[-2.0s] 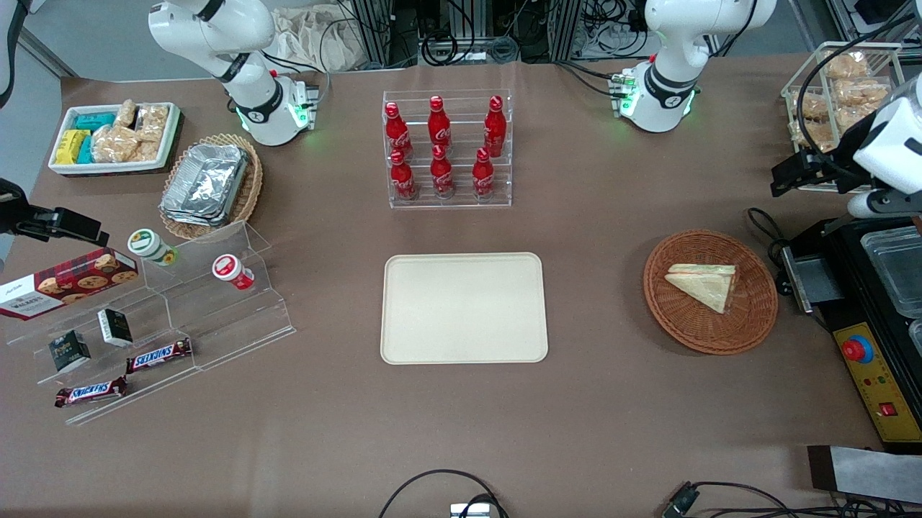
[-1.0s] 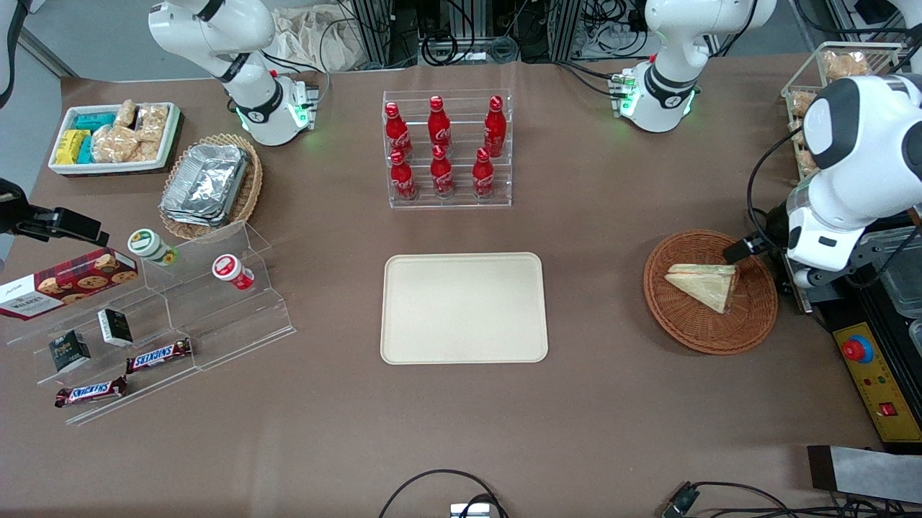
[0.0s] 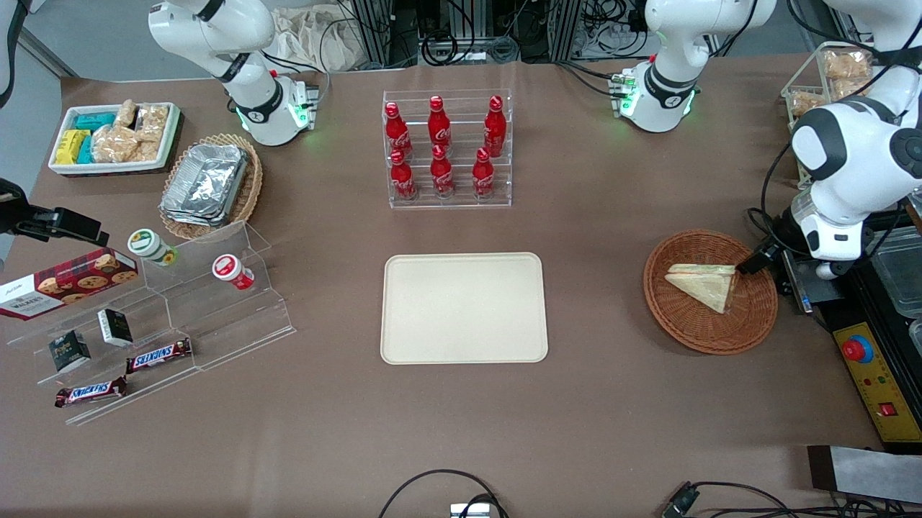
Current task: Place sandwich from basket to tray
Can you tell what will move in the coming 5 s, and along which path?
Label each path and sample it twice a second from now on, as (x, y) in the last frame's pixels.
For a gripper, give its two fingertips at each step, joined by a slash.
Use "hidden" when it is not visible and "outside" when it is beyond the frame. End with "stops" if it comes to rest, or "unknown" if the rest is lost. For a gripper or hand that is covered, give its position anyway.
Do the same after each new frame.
triangular sandwich: (703, 283) (703, 283) (703, 283) (703, 284) (700, 284) (698, 284) (696, 282) (685, 275) (642, 267) (600, 262) (563, 265)
gripper: (741, 269)/(764, 243) (735, 280)/(755, 254) (728, 286)/(747, 260) (715, 292)/(733, 266) (711, 294)/(728, 269) (708, 289)/(714, 280) (710, 286)/(716, 279) (701, 274)/(712, 268) (645, 265)/(658, 263) (597, 250)/(611, 251) (560, 250)/(573, 252)

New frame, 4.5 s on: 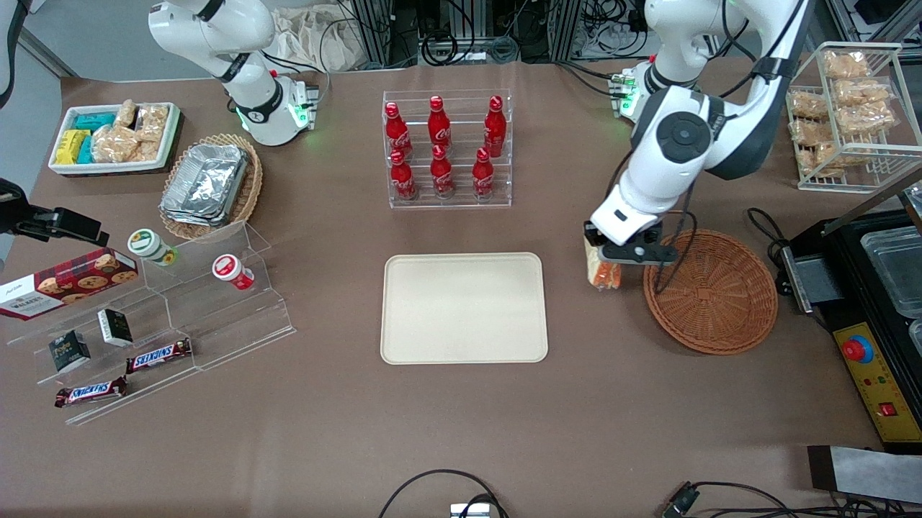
triangular sandwich: (602, 262) (565, 265) (539, 275) (520, 281) (504, 285) (506, 287) (508, 289) (509, 289) hidden (509, 289) (509, 289)
gripper: (599, 251)/(613, 251) (561, 250)/(575, 252) (528, 264)/(541, 266) (519, 280)/(533, 282) (497, 281)/(511, 283) (499, 285)/(513, 287) (499, 288)/(517, 290) (492, 289)/(528, 293) (504, 306)/(544, 308) (520, 319)/(565, 317) (540, 327)/(588, 321)

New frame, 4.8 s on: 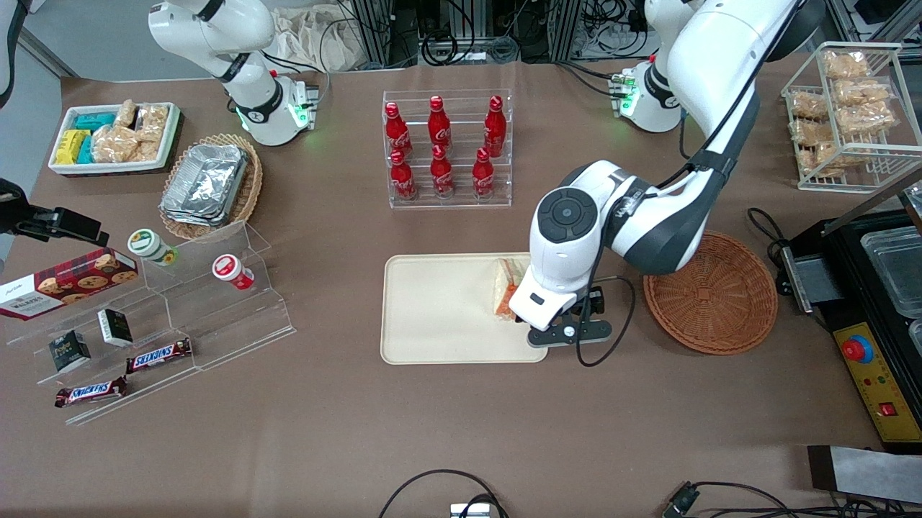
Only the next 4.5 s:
gripper: (534, 324)/(581, 319) (575, 332)/(624, 320) (591, 332)/(641, 319) (615, 334)/(666, 319) (643, 326)/(697, 315) (678, 314)/(733, 305) (720, 293)/(778, 289) (766, 256)/(828, 257) (770, 216)/(833, 218) (778, 203)/(842, 205)

